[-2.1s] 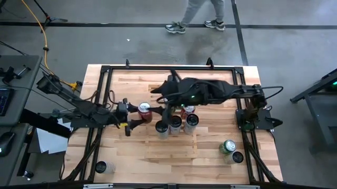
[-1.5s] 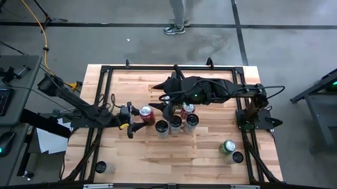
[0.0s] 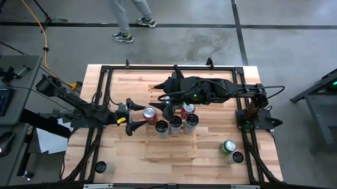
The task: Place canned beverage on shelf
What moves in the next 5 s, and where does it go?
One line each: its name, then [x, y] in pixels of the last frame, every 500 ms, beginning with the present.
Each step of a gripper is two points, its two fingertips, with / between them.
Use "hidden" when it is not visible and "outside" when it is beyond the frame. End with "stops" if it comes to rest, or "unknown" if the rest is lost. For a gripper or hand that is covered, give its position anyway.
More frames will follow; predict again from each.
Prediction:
red soda can: [151, 116] [151, 116] [151, 116] [151, 116] [153, 115] [155, 115] [156, 115] [156, 115] [160, 116] stops
robot's left gripper: [147, 108]/[147, 121] [142, 107]/[142, 120] [137, 112]/[137, 115] [142, 118]/[142, 118] [146, 118]/[146, 118] [148, 116]/[148, 116] [149, 114]/[149, 114] [149, 114]/[149, 114] [155, 115]/[155, 115] stops
robot's right gripper: [150, 103]/[154, 88] [150, 103]/[154, 88] [150, 103]/[154, 88] [150, 103]/[154, 88] [150, 104]/[154, 89] [150, 105]/[154, 90] [151, 106]/[155, 91] [151, 106]/[155, 91] [161, 106]/[164, 91] [197, 113]/[202, 99] [215, 107]/[218, 103]

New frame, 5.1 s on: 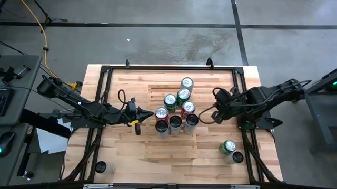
robot's right gripper: [214, 105]/[215, 104] [198, 107]/[198, 106] [196, 106]/[196, 106] [194, 108]/[194, 108] [193, 109]/[193, 109] [194, 112]/[194, 112] [193, 113]/[193, 113] [192, 114]/[192, 114] [191, 114]/[191, 114] [191, 113]/[191, 113] [196, 109]/[196, 109]

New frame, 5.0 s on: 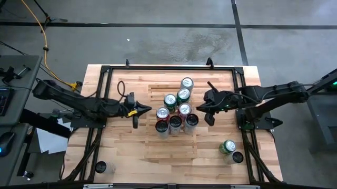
green Sprite can: [227, 147] [227, 147] [227, 147] [227, 147] hidden hidden hidden [220, 144] [210, 130] [194, 106] [174, 111]
robot's left gripper: [152, 109]/[152, 109] [141, 106]/[141, 106] [141, 105]/[141, 105] [141, 105]/[141, 105] [141, 105]/[141, 105] [141, 105]/[141, 105] [141, 105]/[141, 105] [141, 102]/[141, 103] [131, 81]/[130, 93] [152, 82]/[152, 99] [156, 90]/[156, 104]
robot's right gripper: [196, 109]/[196, 109] [205, 109]/[205, 109] [220, 118]/[222, 115] [220, 123]/[230, 117] [224, 141]/[235, 132] [223, 149]/[234, 139] [223, 152]/[233, 143] [225, 151]/[231, 142] [220, 139]/[223, 129] [201, 114]/[203, 102] [179, 120]/[180, 107]

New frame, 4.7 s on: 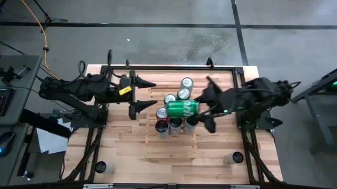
green Sprite can: [183, 109] [167, 113] [165, 111] [163, 110] [161, 110] [160, 109] [159, 107] [158, 102] [156, 102] [155, 102] [151, 100]
robot's left gripper: [156, 85]/[157, 101] [154, 92]/[153, 107] [154, 98]/[152, 113] [157, 101]/[155, 116] [157, 105]/[153, 120] [157, 107]/[152, 122] [155, 105]/[150, 120] [156, 93]/[155, 108] [157, 93]/[155, 113] [158, 94]/[156, 113] [157, 97]/[156, 111]
robot's right gripper: [189, 116]/[191, 103] [175, 119]/[176, 106] [172, 117]/[173, 103] [170, 114]/[171, 100] [167, 115]/[168, 101] [166, 112]/[168, 99] [164, 110]/[166, 95] stops

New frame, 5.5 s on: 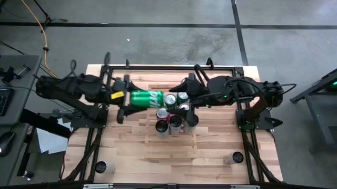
green Sprite can: [147, 99] [136, 90] [129, 83] [131, 81] [134, 81] [135, 82] [140, 82] [149, 89] [154, 95] [152, 96] [153, 99]
robot's left gripper: [149, 94]/[148, 107] [134, 83]/[133, 95] [131, 81]/[127, 90] [135, 79]/[132, 88] [140, 79]/[137, 89] [141, 80]/[138, 89] [143, 80]/[141, 94] [142, 87]/[141, 101] [138, 85]/[139, 98] stops
robot's right gripper: [167, 109]/[169, 91] [178, 106]/[182, 91] [154, 102]/[159, 87] [140, 88]/[144, 75] [138, 87]/[143, 74] [138, 85]/[142, 73] [139, 85]/[142, 75] [154, 93]/[157, 81] [149, 99]/[153, 88] [151, 96]/[157, 87] [150, 101]/[155, 91]

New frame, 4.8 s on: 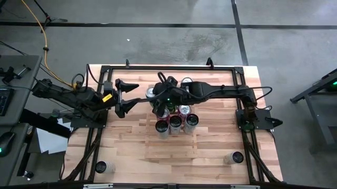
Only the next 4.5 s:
robot's right gripper: [151, 99]/[156, 89] [150, 101]/[155, 91] [149, 103]/[155, 93] [149, 104]/[155, 93] [150, 102]/[156, 92] [151, 101]/[157, 91] [150, 102]/[156, 90] [150, 103]/[157, 89] [151, 100]/[158, 86] [164, 95]/[171, 80]

